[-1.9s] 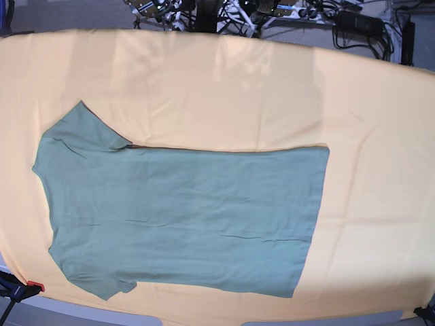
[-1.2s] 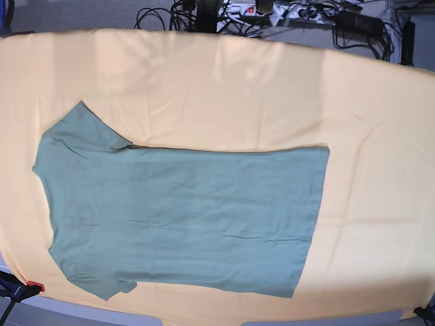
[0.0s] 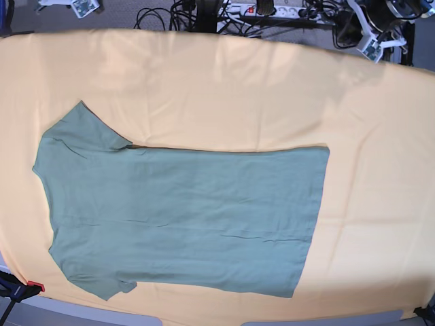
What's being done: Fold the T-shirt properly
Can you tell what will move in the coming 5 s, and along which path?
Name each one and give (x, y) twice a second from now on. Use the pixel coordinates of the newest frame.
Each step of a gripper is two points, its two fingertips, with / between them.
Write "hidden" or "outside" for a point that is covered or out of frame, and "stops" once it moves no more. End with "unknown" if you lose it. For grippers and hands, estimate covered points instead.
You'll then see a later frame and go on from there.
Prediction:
robot's left gripper: (345, 42)/(345, 42) (356, 106)/(356, 106) (346, 145)/(340, 132) (330, 171)/(326, 148) (308, 171)/(308, 160) (312, 182)/(312, 181) (311, 182)/(311, 181) (310, 182)/(310, 181) (311, 182)/(311, 181) (311, 183)/(311, 181) (316, 167)/(316, 165)
robot's right gripper: (100, 13)/(99, 14) (86, 76)/(85, 76) (81, 124)/(71, 130) (89, 112)/(69, 125) (89, 112)/(69, 125) (83, 112)/(67, 127) (65, 134)/(48, 146) (68, 133)/(53, 144) (69, 129)/(55, 140) (70, 135)/(69, 136) (60, 146)/(59, 147)

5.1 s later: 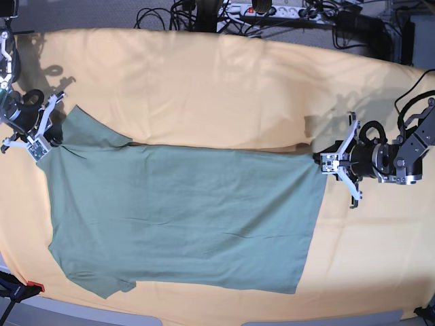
green T-shirt: (173, 211) (174, 192) (174, 174) (174, 156) (175, 138) (174, 128) (172, 144) (172, 149) stops
robot's left gripper: (317, 161)/(316, 160) (326, 151)/(326, 150) (333, 110)/(333, 108) (332, 103)/(332, 101) (341, 60)/(341, 59) (324, 68)/(324, 66) (317, 105)/(317, 104) (317, 128)/(317, 126) (316, 140)/(315, 132) (326, 144)/(325, 119) (324, 139)/(324, 114)
robot's right gripper: (59, 144)/(58, 145) (48, 119)/(47, 120) (48, 103)/(47, 104) (38, 74)/(37, 75) (39, 50)/(38, 51) (42, 63)/(41, 65) (38, 98)/(37, 99) (47, 109)/(46, 110) (42, 114)/(41, 115) (66, 96)/(53, 115) (54, 76)/(43, 95)

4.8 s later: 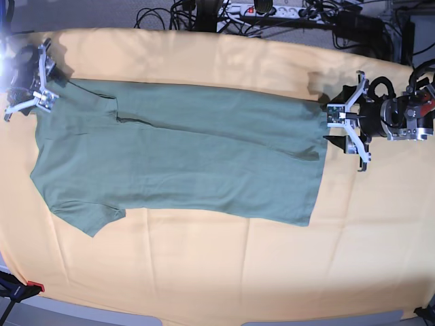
green T-shirt: (171, 151) (171, 151) (171, 151) (171, 151) (171, 151) (171, 152) (170, 152) (171, 141) (172, 123) (174, 112) (174, 112)
robot's left gripper: (324, 139)/(324, 114) (324, 138)/(324, 114) (322, 119)/(325, 94) (317, 120)/(321, 96) (318, 128)/(321, 105) (310, 117)/(311, 115) (305, 133)/(306, 130) (321, 117)/(321, 115) (325, 83)/(325, 81) (327, 67)/(327, 65) (324, 100)/(326, 74)
robot's right gripper: (60, 82)/(48, 101) (44, 76)/(32, 94) (38, 86)/(37, 88) (38, 87)/(36, 89) (38, 87)/(36, 89) (38, 87)/(36, 89) (35, 91)/(34, 93) (33, 87)/(32, 90) (36, 54)/(35, 56) (36, 44)/(35, 46) (36, 44)/(27, 60)

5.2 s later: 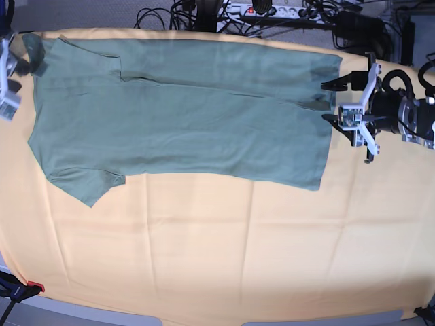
green T-shirt: (174, 111) (174, 111) (174, 111) (174, 111) (174, 111) (174, 111) (174, 111) (174, 117) (169, 143) (169, 147) (169, 143)
robot's left gripper: (324, 114)/(324, 86) (351, 216)/(338, 199) (329, 196)/(317, 192) (300, 180)/(290, 176) (294, 179)/(293, 179) (293, 179)/(293, 178) (292, 179)/(292, 178) (292, 183)/(292, 182) (285, 217)/(285, 217) (282, 212)/(281, 212) (271, 193)/(270, 193)
robot's right gripper: (29, 67)/(19, 84) (7, 91)/outside (11, 89)/outside (9, 116)/outside (19, 155)/(2, 161) (35, 199)/(25, 192) (66, 185)/(56, 178) (67, 184)/(66, 184) (53, 211)/(52, 211) (53, 213)/(51, 213) (66, 187)/(64, 188)

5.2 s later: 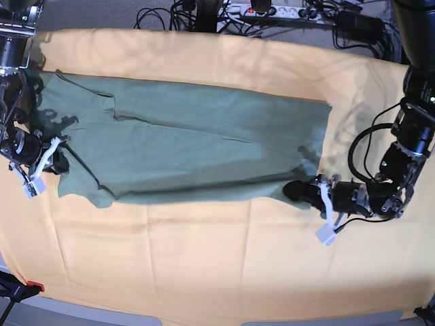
green T-shirt: (169, 141) (169, 140) (170, 138) (170, 135) (170, 130) (169, 125) stops
robot's left gripper: (286, 193)/(286, 193) (293, 172)/(292, 172) (297, 204)/(296, 204) (278, 198)/(278, 197) (293, 180)/(293, 179) (288, 169)/(288, 168) (290, 168)/(290, 168) (292, 150)/(283, 139) (296, 150)/(288, 139) stops
robot's right gripper: (68, 176)/(66, 177) (56, 176)/(54, 177) (41, 184)/(40, 185) (35, 181)/(33, 182) (38, 173)/(37, 173) (39, 165)/(37, 166) (38, 166)/(36, 167) (46, 171)/(27, 176) (56, 178)/(38, 178) (77, 170)/(63, 169) (67, 186)/(66, 186)

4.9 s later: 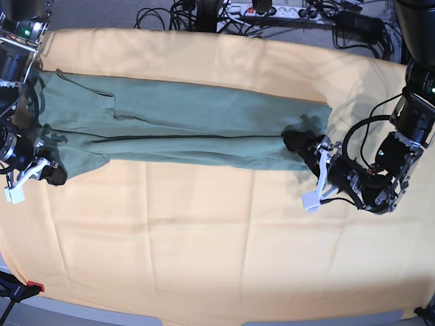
robot's left gripper: (296, 151)/(287, 140) (295, 152)/(287, 140) (317, 213)/(308, 205) (377, 255)/(368, 252) (413, 244)/(403, 241) (412, 198)/(403, 198) (355, 157)/(348, 158) (309, 141)/(302, 140) (281, 139)/(280, 139) (302, 146)/(302, 146) (303, 161)/(302, 160)
robot's right gripper: (66, 186)/(65, 186) (80, 156)/(79, 157) (74, 126)/(73, 127) (70, 139)/(60, 149) (54, 146)/(54, 147) (54, 135)/(54, 135) (60, 129)/(60, 129) stops

